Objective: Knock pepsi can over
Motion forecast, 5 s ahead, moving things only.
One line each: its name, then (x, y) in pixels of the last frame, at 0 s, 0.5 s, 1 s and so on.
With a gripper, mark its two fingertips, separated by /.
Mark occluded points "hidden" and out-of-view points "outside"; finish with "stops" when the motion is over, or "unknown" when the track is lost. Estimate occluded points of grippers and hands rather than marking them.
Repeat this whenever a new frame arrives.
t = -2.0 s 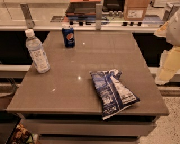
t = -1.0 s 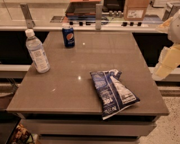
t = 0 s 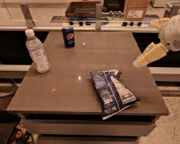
robot gripper with yellow fingers: (135, 64)/(151, 22) (125, 61)/(148, 20) (116, 58)/(144, 20) (111, 56)/(138, 20) (104, 55)/(132, 20) (96, 51)/(123, 21) (88, 48)/(115, 22) (81, 47)/(105, 25) (74, 46)/(97, 27) (68, 45)/(90, 27) (62, 43)/(84, 26)

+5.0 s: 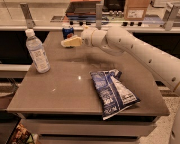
blue Pepsi can: (69, 37) (69, 37) (69, 37) (68, 36) (68, 36) (68, 36) (67, 37) (69, 36) (73, 34) (77, 31) (83, 31)
robot gripper with yellow fingers: (62, 43)/(84, 26) (60, 41)/(80, 25) (60, 39)/(80, 24) (61, 38)/(76, 26) (62, 36)/(73, 28) (62, 35)/(70, 29) (61, 35)/(69, 29) (63, 34)/(72, 28) (67, 32)/(75, 26) (70, 30)/(79, 24) (76, 29)/(84, 24)

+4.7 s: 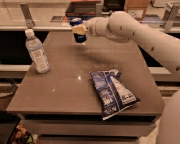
blue Pepsi can: (79, 31) (85, 31) (88, 33) (90, 35) (89, 35) (88, 37) (87, 40) (86, 42) (84, 44) stops
robot gripper with yellow fingers: (72, 29)/(80, 23) (77, 29)/(85, 24) (80, 31)/(88, 26) (81, 33)/(89, 28) (80, 34)/(88, 28) (79, 36)/(87, 31) (78, 39)/(86, 34) (77, 42)/(84, 37) (75, 46)/(83, 39) stops

